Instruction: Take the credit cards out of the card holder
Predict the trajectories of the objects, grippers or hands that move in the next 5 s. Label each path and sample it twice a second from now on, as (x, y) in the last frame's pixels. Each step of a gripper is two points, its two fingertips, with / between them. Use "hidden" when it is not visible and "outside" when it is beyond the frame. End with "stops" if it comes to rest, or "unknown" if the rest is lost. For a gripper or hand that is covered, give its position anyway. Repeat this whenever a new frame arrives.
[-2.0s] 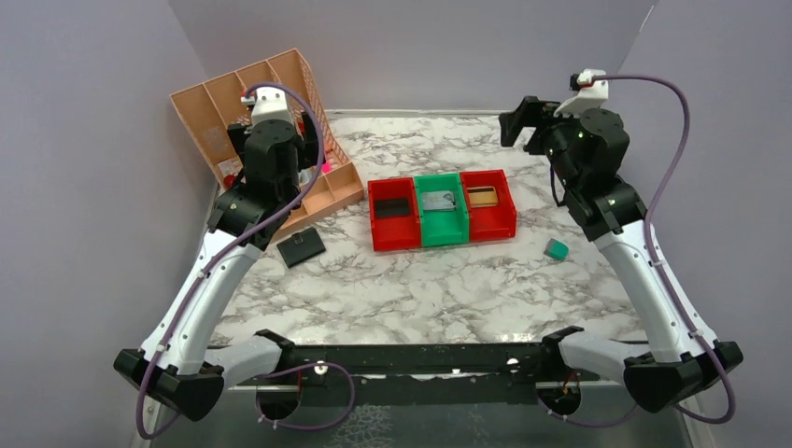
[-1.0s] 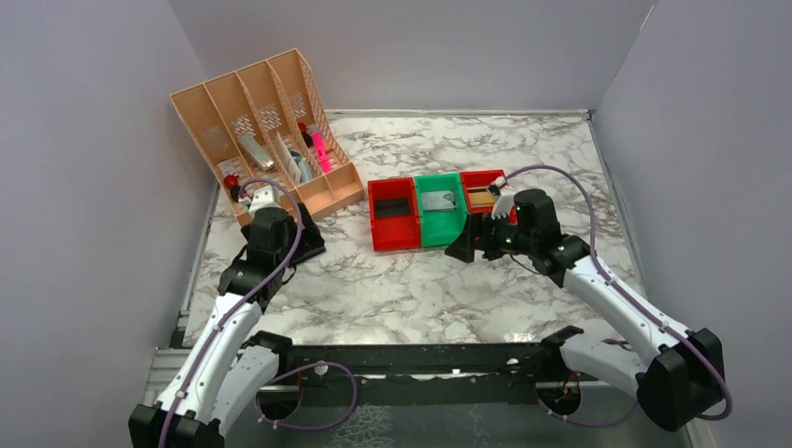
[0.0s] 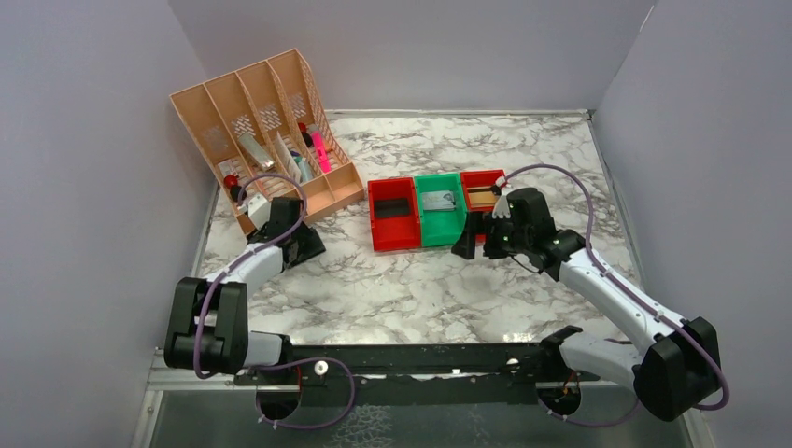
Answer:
black card holder: (301, 246) (318, 250) (344, 267) (370, 282) (387, 297) (391, 301) (391, 301) (393, 298) (409, 286) (449, 269) (451, 281)
robot's left gripper: (279, 249)/(298, 232) (297, 254)/(301, 249) (323, 262)/(324, 262) (358, 270)/(358, 270) (357, 262)/(380, 263) (362, 283)/(377, 282) (372, 292)/(377, 292) (373, 295)/(376, 295) (371, 292)/(385, 291) (360, 273)/(383, 273) (354, 283)/(377, 281)
robot's right gripper: (453, 249)/(482, 247) (456, 245)/(486, 247) (454, 248)/(483, 252) (446, 251)/(474, 253) (435, 256)/(457, 255) (413, 289)/(428, 289) (407, 300)/(418, 304) (406, 296)/(410, 298) (415, 289)/(416, 289) (470, 264)/(471, 264) (469, 280)/(470, 280)

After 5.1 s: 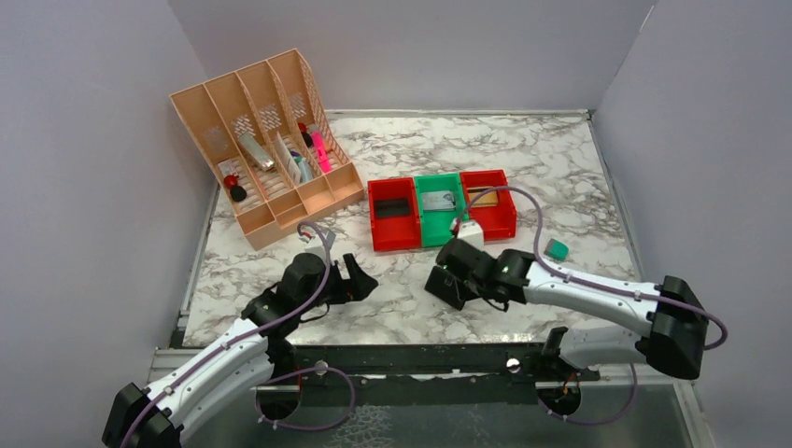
robot's left gripper: (353, 284)/(377, 282) (341, 281)/(365, 274) (339, 283)/(364, 275) (325, 274)/(349, 263) (326, 269)/(354, 259) (366, 266)/(389, 262) (410, 275)/(422, 277) (437, 291)/(447, 295) (430, 289)/(440, 294) (429, 290)/(444, 299) (430, 289)/(438, 294)
robot's right gripper: (463, 287)/(463, 286) (451, 306)/(451, 306) (472, 285)/(473, 285) (440, 302)/(442, 301) (401, 313)/(422, 297) (451, 282)/(472, 283) (450, 284)/(462, 286) (453, 290)/(457, 291) stops

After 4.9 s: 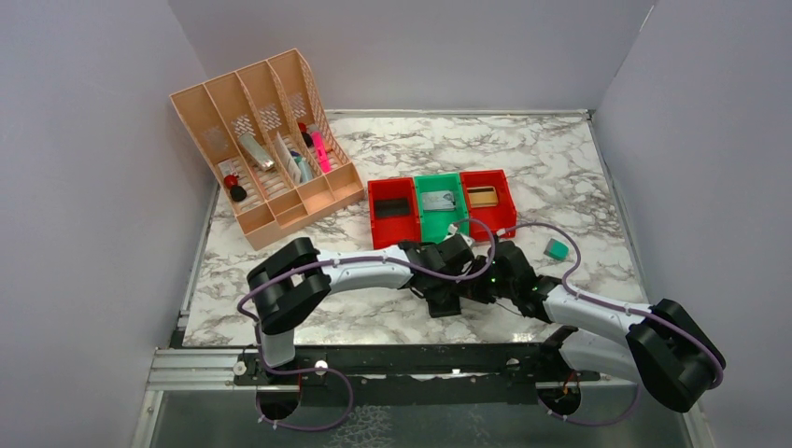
robot's left gripper: (431, 290)/(440, 295) (427, 288)/(434, 292) (414, 284)/(421, 287) (415, 280)/(428, 287) (436, 291)/(446, 298) (434, 289)/(440, 293) (432, 289)/(435, 291) (403, 283)/(420, 291) (409, 291)/(423, 297) (414, 292)/(417, 292) (425, 291)/(425, 291)

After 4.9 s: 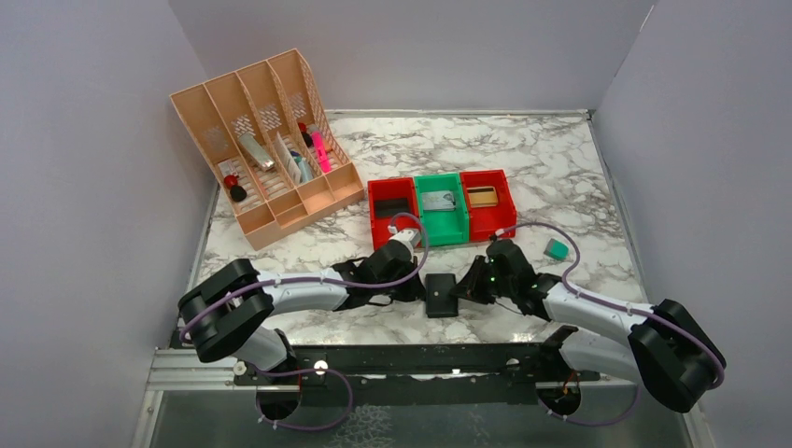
robot's left gripper: (425, 292)/(425, 292) (427, 277)/(427, 277) (425, 280)/(425, 280) (392, 291)/(392, 291) (387, 295)/(387, 295) (385, 296)/(385, 296) (385, 295)/(385, 295) (385, 295)/(385, 295) (389, 295)/(389, 295) (391, 292)/(391, 292) (381, 290)/(398, 291)
robot's right gripper: (452, 291)/(455, 293) (445, 276)/(458, 279) (444, 283)/(454, 285) (440, 284)/(452, 286) (435, 287)/(447, 289) (435, 285)/(448, 287) (432, 287)/(445, 290) (436, 287)/(448, 290) (431, 285)/(439, 286) (413, 285)/(421, 286) (413, 297)/(416, 298)

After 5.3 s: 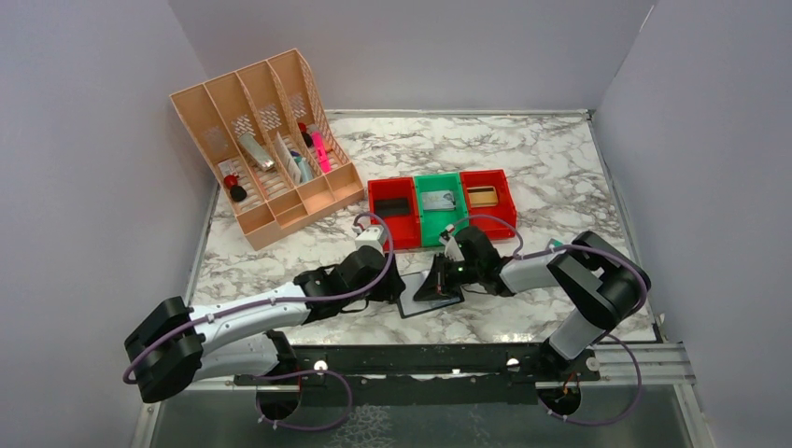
robot's left gripper: (389, 283)/(404, 285) (409, 291)/(412, 291) (403, 292)/(406, 293) (399, 293)/(404, 294) (391, 298)/(395, 299) stops
robot's right gripper: (416, 296)/(416, 296) (419, 295)/(419, 295) (431, 273)/(444, 274) (428, 287)/(441, 289) (424, 287)/(437, 289) (414, 290)/(424, 293) (407, 290)/(415, 293) (406, 288)/(411, 290) (426, 276)/(439, 278) (428, 285)/(442, 287) (414, 292)/(424, 294)

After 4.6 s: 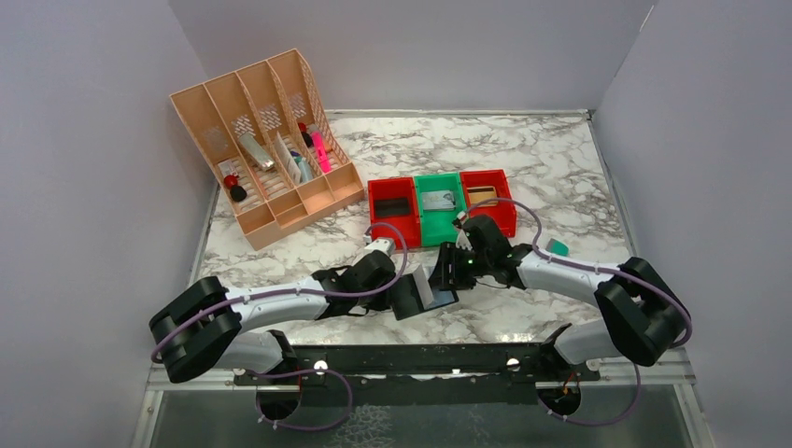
robot's left gripper: (391, 299)/(391, 299) (393, 298)/(394, 298) (392, 297)/(393, 298) (387, 295)/(389, 296) (396, 281)/(405, 282) (394, 289)/(396, 289) (391, 291)/(393, 292) (390, 293)/(392, 293) (395, 292)/(396, 292) (393, 293)/(394, 293) (386, 292)/(388, 292)
robot's right gripper: (427, 286)/(439, 288) (410, 293)/(420, 295) (397, 301)/(406, 303) (404, 303)/(404, 303) (404, 303)/(404, 303) (412, 298)/(415, 299) (433, 292)/(446, 292) (431, 293)/(444, 293) (417, 297)/(426, 297) (404, 304)/(413, 303) (400, 308)/(408, 306)

